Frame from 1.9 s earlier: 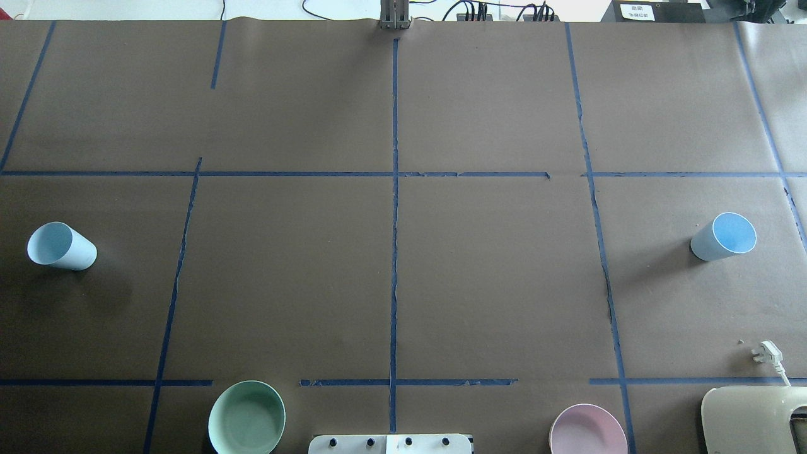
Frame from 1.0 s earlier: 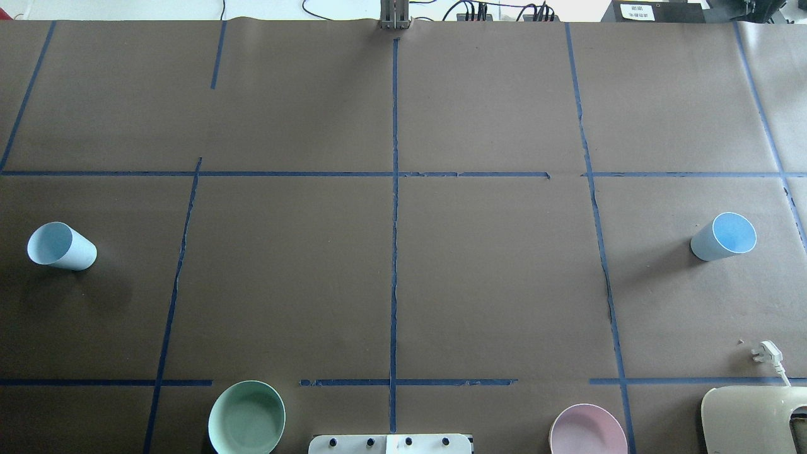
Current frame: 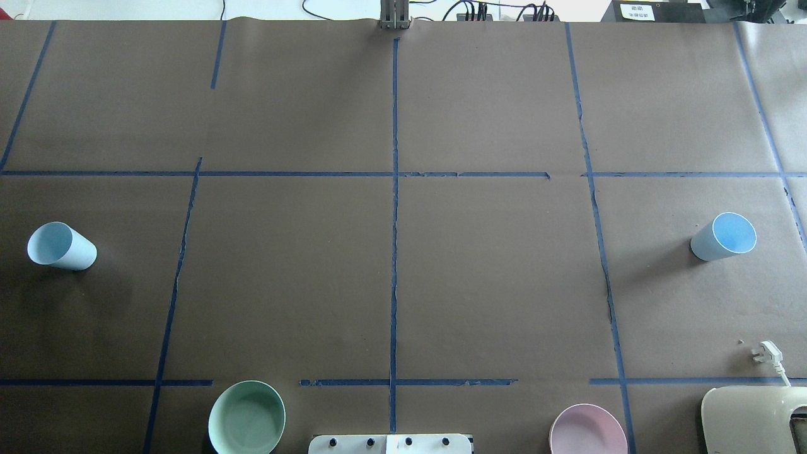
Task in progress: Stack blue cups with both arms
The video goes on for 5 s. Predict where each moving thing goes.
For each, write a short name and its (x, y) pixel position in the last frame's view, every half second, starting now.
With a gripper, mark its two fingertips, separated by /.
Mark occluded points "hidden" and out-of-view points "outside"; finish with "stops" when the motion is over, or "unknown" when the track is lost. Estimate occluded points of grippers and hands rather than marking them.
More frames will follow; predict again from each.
light blue cup: (61, 246) (61, 246) (61, 246) (61, 246) (81, 233) (176, 213) (298, 200) (368, 216) (394, 225) stops
robot's left gripper: outside outside/(32, 230) (7, 251)/(53, 252) (35, 254)/(54, 254) (62, 243)/(63, 243) (154, 206)/(155, 206) (298, 205)/(299, 205) (375, 225)/(377, 225) (379, 230)/(381, 230) (357, 227)/(391, 223) (265, 195)/(318, 196)

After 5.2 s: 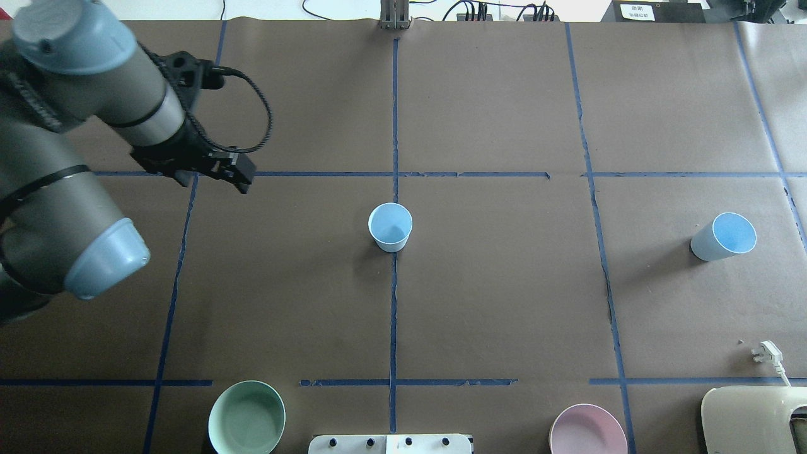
blue cup: (724, 237) (724, 237) (724, 237) (724, 237) (724, 237) (724, 237) (698, 218) (665, 194) (594, 171) (490, 164) (399, 199)
robot's left gripper: (186, 180)/(240, 187) outside outside outside outside outside outside outside outside stops
robot's right gripper: outside outside (759, 153)/outside (729, 200)/(775, 198) (728, 230)/(772, 226) (723, 239)/(761, 236) (728, 238)/(737, 237) (699, 218)/(701, 218) (605, 160)/(607, 160) (494, 173)/(496, 173) (411, 212)/(413, 213)

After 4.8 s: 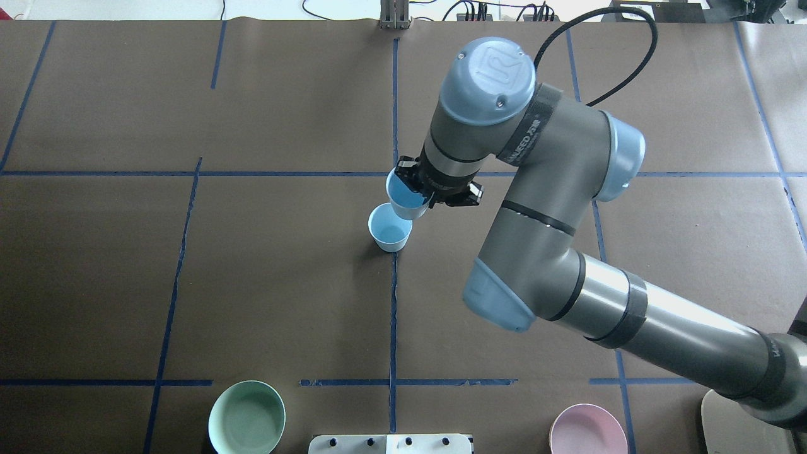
blue cup: (407, 193) (387, 209) (385, 216) (391, 223) stops
robot's right gripper: (433, 199)/(434, 200) (405, 222)/(406, 222) (402, 217)/(416, 222) (393, 200)/(443, 216) (506, 138)/(558, 144) (697, 126)/(747, 120) outside outside stops

